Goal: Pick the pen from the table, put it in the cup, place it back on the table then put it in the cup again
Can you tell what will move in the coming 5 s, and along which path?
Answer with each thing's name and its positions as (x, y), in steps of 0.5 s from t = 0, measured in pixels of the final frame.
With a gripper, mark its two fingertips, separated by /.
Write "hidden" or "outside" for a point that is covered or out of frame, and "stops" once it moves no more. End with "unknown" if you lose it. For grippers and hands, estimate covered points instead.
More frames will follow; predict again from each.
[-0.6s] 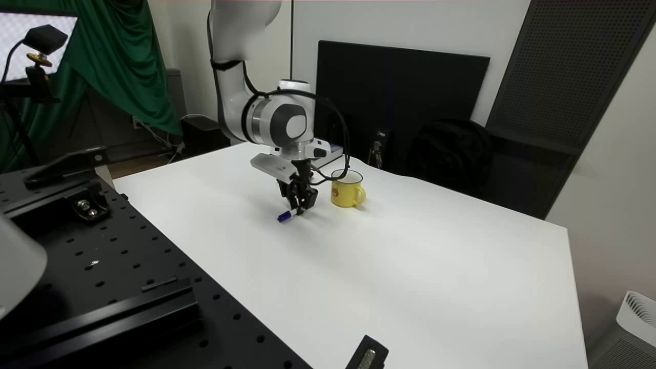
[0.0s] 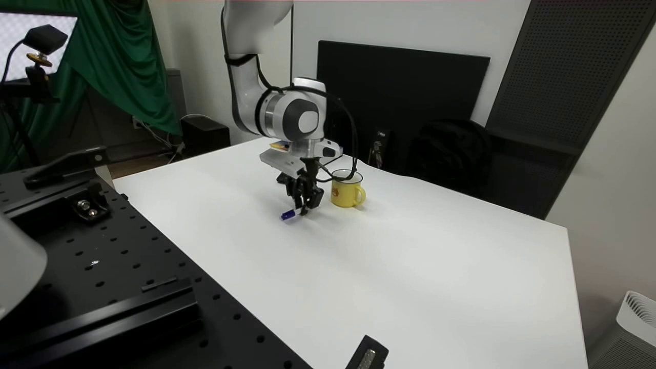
white pen with blue cap: (300, 210) (302, 196) (304, 182) (311, 166) (324, 157) (336, 158) (337, 160) (337, 164) (337, 168) stops
gripper: (305, 214)/(300, 211) (310, 205)/(306, 202) (308, 190)/(304, 187) (312, 169)/(308, 166) (325, 160)/(321, 156) (339, 164)/(336, 160) (336, 164)/(334, 159) (335, 168)/(335, 163) (336, 173)/(337, 168) stops

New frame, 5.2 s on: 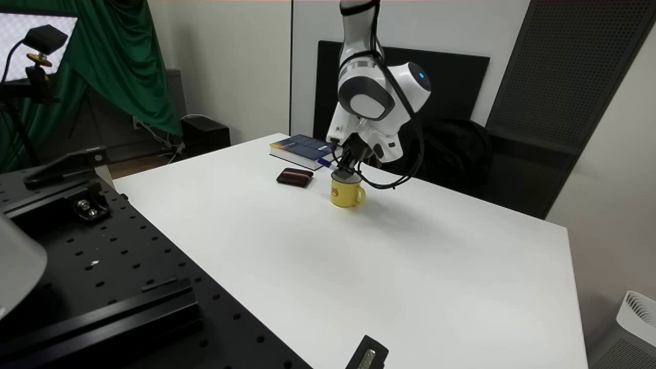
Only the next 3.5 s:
gripper: (337, 176)/(339, 171) (336, 176)/(338, 171) (334, 179)/(338, 168) (334, 183)/(337, 161) (330, 183)/(325, 160) (330, 177)/(315, 158) (329, 165)/(306, 150) (335, 166)/(309, 155)

